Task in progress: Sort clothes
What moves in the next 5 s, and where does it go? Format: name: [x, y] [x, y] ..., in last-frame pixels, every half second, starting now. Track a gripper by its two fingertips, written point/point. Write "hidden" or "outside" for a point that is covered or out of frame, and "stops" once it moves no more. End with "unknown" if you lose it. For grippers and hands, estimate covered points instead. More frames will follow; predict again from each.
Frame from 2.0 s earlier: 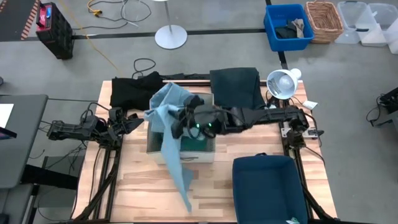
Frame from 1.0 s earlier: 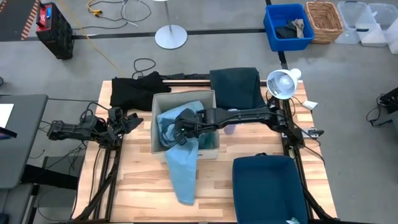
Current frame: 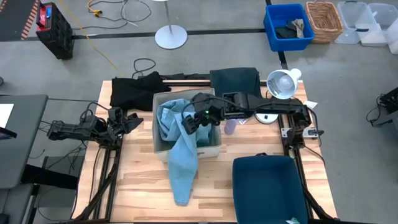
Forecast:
light blue jeans: [182, 143] [182, 144] [182, 144] [182, 144] [182, 144] [186, 138] [183, 126] [180, 114] [185, 119] [184, 126] [184, 127]
robot's left gripper: [143, 120]/[143, 120] [143, 120]/[143, 120] [143, 120]/[143, 120] [143, 120]/[143, 120] [143, 120]/[143, 120] [143, 120]/[143, 120] [143, 120]/[143, 120] [143, 120]/[143, 120] [143, 119]/[143, 120] [145, 113]/[145, 113] [140, 102]/[138, 102]
robot's right gripper: [182, 121]/[191, 116] [197, 122]/[206, 114] [186, 145]/[194, 135] [192, 146]/[201, 138] [190, 146]/[194, 142] [187, 128]/[187, 127] [182, 80]/[183, 80] [188, 60]/[188, 60] [193, 80]/[193, 80] [190, 119]/[191, 117] [191, 117]/[195, 106]

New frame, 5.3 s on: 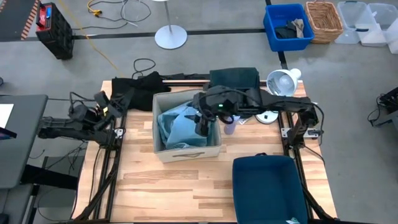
black garment: [137, 92] [137, 92] [137, 92] [137, 92] [137, 93] [137, 93] [136, 94] [138, 91] [148, 71] [158, 56] [169, 62]
robot's left gripper: [135, 88]/[134, 90] [144, 85]/[148, 89] [151, 83]/[156, 84] [146, 76]/[154, 77] [149, 82]/[157, 83] [152, 88]/[158, 89] [155, 93]/[155, 93] [152, 82]/[152, 82] [142, 55]/[142, 55] [140, 31]/[140, 31] [144, 32]/[143, 33]
robot's right gripper: [185, 115]/[187, 104] [179, 125]/[181, 120] [180, 115]/[183, 109] [187, 102]/[191, 92] [189, 99]/[192, 89] [187, 100]/[190, 90] [192, 88]/[196, 78] [198, 76]/[203, 66] [199, 71]/[204, 60] [213, 57]/[219, 46] [234, 57]/[239, 45]

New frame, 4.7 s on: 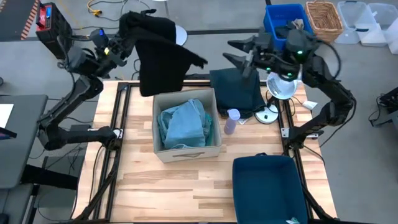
black garment: [161, 53] [175, 68] [188, 82] [186, 91] [181, 98] [199, 105] [208, 133] [256, 161] [257, 170] [257, 180] [257, 189]
robot's left gripper: [139, 28]/[139, 28] [156, 42]/[156, 42] [180, 56]/[180, 56] [182, 65]/[182, 65] [186, 75]/[185, 75] [185, 80]/[185, 81] [215, 116]/[215, 116] [259, 142]/[259, 142] [273, 151]/[273, 151] [271, 178]/[271, 178] [264, 179]/[264, 180]
robot's right gripper: [223, 54]/[228, 43] [234, 68]/[238, 56] [228, 102]/[227, 88] [199, 106]/[202, 92] [181, 104]/[184, 89] [217, 114]/[219, 99] [250, 88]/[254, 77] [256, 88]/[259, 76] [278, 89]/[277, 76] [283, 90]/[281, 77] [279, 93]/[278, 79]

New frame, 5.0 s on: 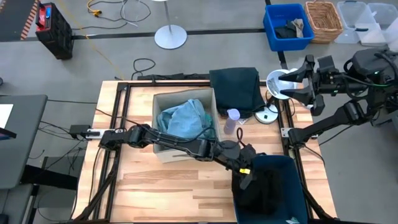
black garment: [257, 189] [258, 189] [264, 187] [267, 185] stops
robot's left gripper: [264, 179]/[264, 180] [266, 178]/[267, 181] [263, 171]/[266, 178] [258, 159]/[261, 169] [230, 122]/[234, 133] [193, 90]/[197, 100] [180, 80]/[183, 87] [187, 77]/[192, 81] [184, 70]/[189, 72] [185, 72]/[190, 74] [187, 74]/[192, 77]
robot's right gripper: [279, 93]/[278, 79] [279, 93]/[278, 79] [279, 93]/[278, 79] [279, 96]/[278, 82] [271, 109]/[270, 96] [225, 97]/[229, 86] [197, 76]/[204, 68] [199, 62]/[207, 56] [201, 62]/[209, 57] [198, 65]/[206, 60] [197, 67]/[205, 61]

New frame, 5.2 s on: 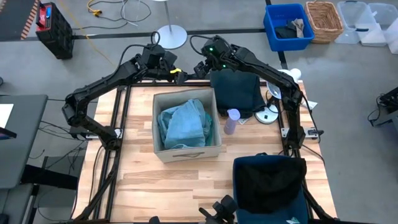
robot's left gripper: [187, 74]/[192, 77] [187, 74]/[192, 77] [187, 74]/[192, 77] [187, 75]/[192, 77] [187, 75]/[192, 77] [185, 72]/[189, 75] [177, 69]/[181, 72] [172, 68]/[176, 73] stops
robot's right gripper: [197, 67]/[205, 61] [197, 67]/[205, 61] [197, 67]/[205, 61] [197, 67]/[205, 61] [197, 64]/[205, 60] [194, 66]/[203, 63] [202, 70]/[211, 69] [207, 77]/[216, 76] [210, 79]/[218, 78] [211, 84]/[220, 83] [212, 87]/[220, 85]

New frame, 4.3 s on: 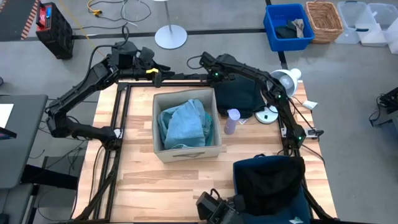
black garment: [269, 185] [268, 185] [268, 185] [268, 185] [268, 185] [267, 185] [266, 185] [263, 184] [257, 182] stops
dark blue fabric bin: [270, 191] [270, 191] [270, 191] [270, 191] [269, 191] [269, 191] [268, 191] [266, 191] [260, 188] stops
robot's right gripper: [211, 82]/[220, 81] [211, 86]/[220, 84] [209, 91]/[218, 88] [211, 87]/[220, 85] [210, 84]/[219, 81] [219, 85]/[228, 82] [217, 87]/[226, 85] [217, 90]/[224, 88] [221, 91]/[222, 91] [222, 88]/[222, 88] [221, 84]/[221, 84]

